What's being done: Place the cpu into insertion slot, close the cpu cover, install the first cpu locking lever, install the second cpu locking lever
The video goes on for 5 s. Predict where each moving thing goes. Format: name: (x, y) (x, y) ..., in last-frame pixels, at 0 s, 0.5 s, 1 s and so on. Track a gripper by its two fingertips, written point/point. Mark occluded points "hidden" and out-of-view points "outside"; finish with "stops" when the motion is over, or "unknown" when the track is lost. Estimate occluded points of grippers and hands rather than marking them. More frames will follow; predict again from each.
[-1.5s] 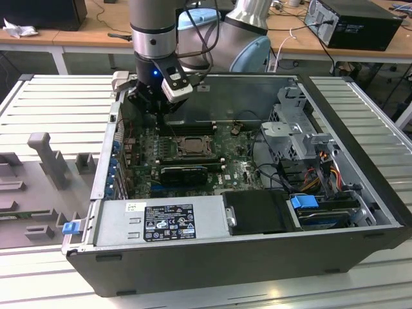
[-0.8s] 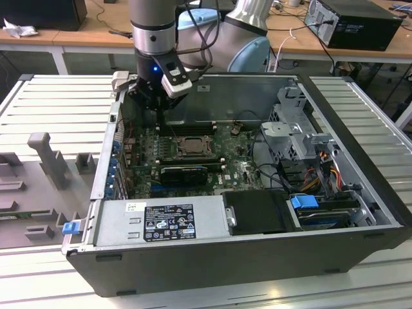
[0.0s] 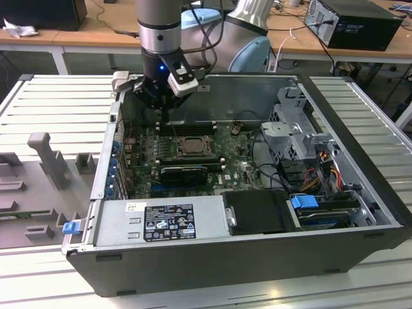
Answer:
first metal CPU locking lever: (174, 129) (181, 130) (187, 131) (191, 131) (191, 131) (191, 131) (191, 131) (191, 132) (191, 133) stops
gripper: (165, 122)/(164, 122) (176, 122)/(176, 122) (186, 121)/(186, 121) (186, 122)/(186, 122) (187, 126)/(187, 126) (191, 128)/(191, 128) (193, 129)/(192, 129) (195, 129)/(195, 129) (197, 130)/(196, 130) (198, 132)/(198, 132) (198, 133)/(198, 133)

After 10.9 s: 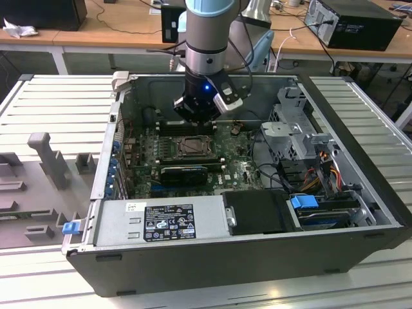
gripper: (200, 133)/(199, 133) (200, 128)/(200, 128) (201, 126)/(200, 126) (202, 136)/(202, 136) (203, 144)/(202, 144) (203, 146)/(202, 146) (200, 148)/(200, 148) (195, 150)/(194, 151) (192, 154)/(191, 154) (188, 157)/(188, 157) (184, 155)/(183, 155)

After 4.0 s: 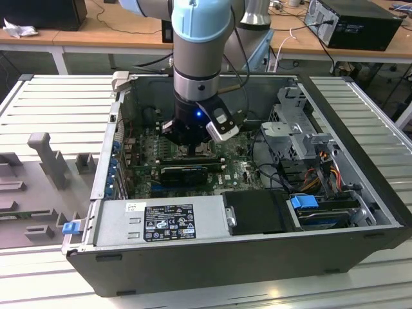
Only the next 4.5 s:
gripper: (192, 154)/(191, 154) (188, 157)/(188, 157) (184, 155)/(183, 155) (181, 156)/(181, 156) (180, 157)/(180, 157) (179, 158)/(178, 158) (177, 159)/(177, 159) stops

